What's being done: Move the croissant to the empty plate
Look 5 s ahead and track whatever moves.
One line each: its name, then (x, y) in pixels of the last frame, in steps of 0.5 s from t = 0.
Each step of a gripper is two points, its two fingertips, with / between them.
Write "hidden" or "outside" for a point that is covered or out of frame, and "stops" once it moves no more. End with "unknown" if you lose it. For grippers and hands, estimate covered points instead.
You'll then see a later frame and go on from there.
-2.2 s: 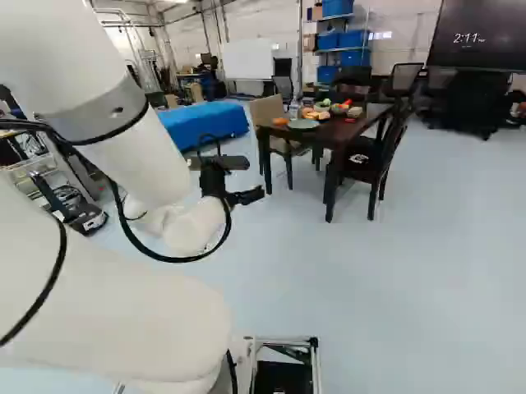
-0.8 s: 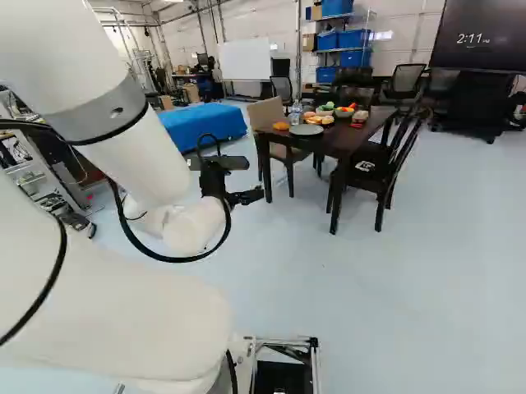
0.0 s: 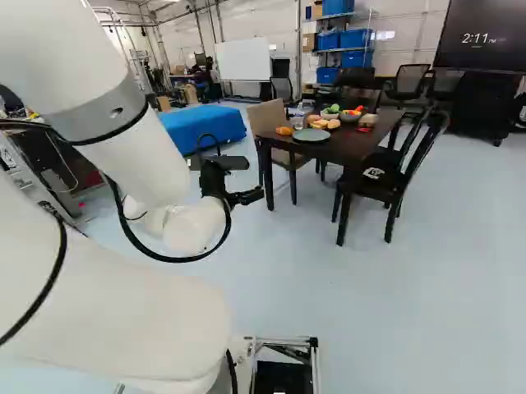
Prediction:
golden croissant: (284, 130) (286, 134) (288, 138) (286, 142) (276, 147) (262, 152) (247, 157) (241, 164) (239, 172) (239, 179) (239, 184)

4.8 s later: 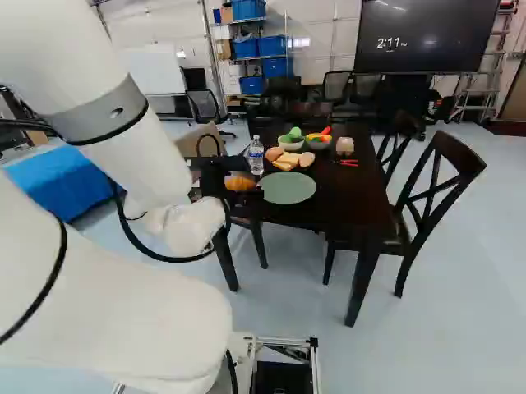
robot's right gripper: (223, 189)/(260, 190) (223, 189)/(260, 190) (223, 189)/(260, 189) (224, 176)/(260, 176) (224, 168)/(259, 168) (224, 167)/(258, 167) (225, 168)/(257, 167) (224, 168)/(256, 168) (223, 168)/(254, 169) stops

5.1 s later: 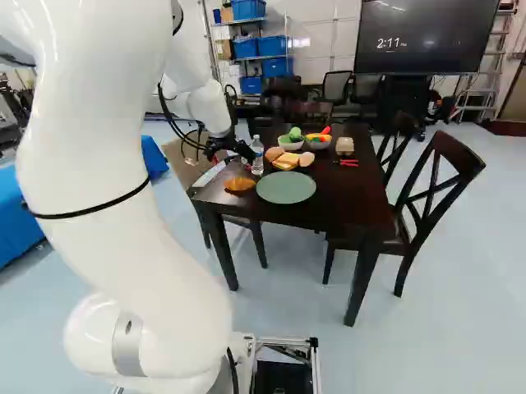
robot's right gripper: (221, 165)/(252, 169) (222, 163)/(251, 171) (224, 160)/(249, 175) (227, 158)/(245, 178) (229, 157)/(243, 180) (229, 157)/(244, 180) (228, 162)/(242, 184) (229, 165)/(243, 187) (231, 168)/(244, 189) (232, 168)/(244, 190) (236, 167)/(239, 191)

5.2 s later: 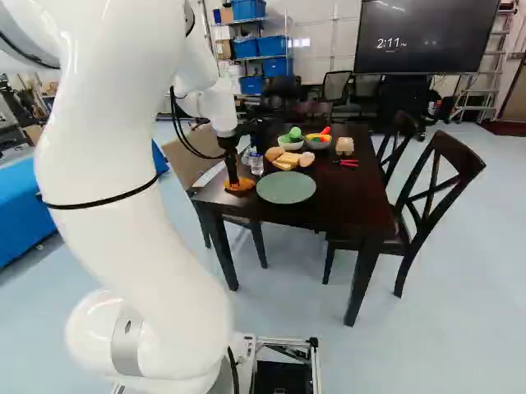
robot's right gripper: (237, 167)/(237, 191) (241, 167)/(232, 191) (242, 167)/(231, 191) (242, 166)/(232, 189) (243, 165)/(232, 189) (243, 168)/(232, 191) (244, 175)/(234, 197) (245, 178)/(234, 200) (244, 177)/(234, 198) (244, 179)/(235, 198) (243, 181)/(236, 197)

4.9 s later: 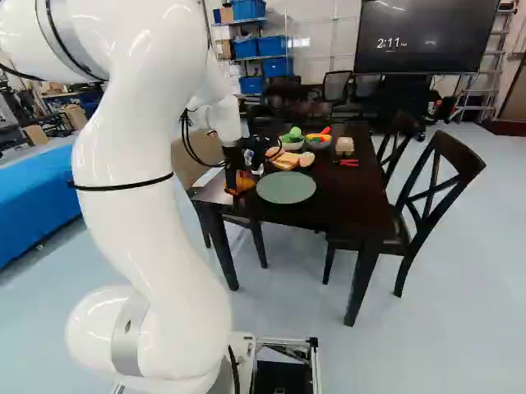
golden croissant: (239, 184) (239, 185) (238, 185) (238, 185) (237, 180) (239, 172) (248, 166) (261, 165) (272, 168) (276, 175) (276, 181)
robot's right gripper: (243, 182)/(236, 197) (243, 183)/(236, 196) (242, 184)/(237, 195) (242, 184)/(237, 195) (241, 179)/(236, 190) (242, 171)/(237, 182) (253, 163)/(248, 175) (266, 162)/(259, 174) (279, 167)/(272, 178) (280, 175)/(273, 185) (281, 176)/(273, 189)

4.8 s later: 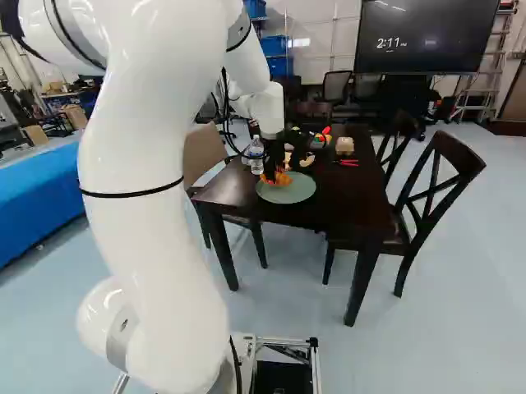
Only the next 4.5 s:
robot's right gripper: (280, 178)/(274, 188) (284, 170)/(269, 192) (284, 163)/(269, 186) (279, 160)/(264, 184) (269, 165)/(253, 191) (257, 169)/(243, 196) (249, 168)/(244, 196) (241, 166)/(245, 192) (233, 165)/(246, 189) (232, 166)/(248, 189)

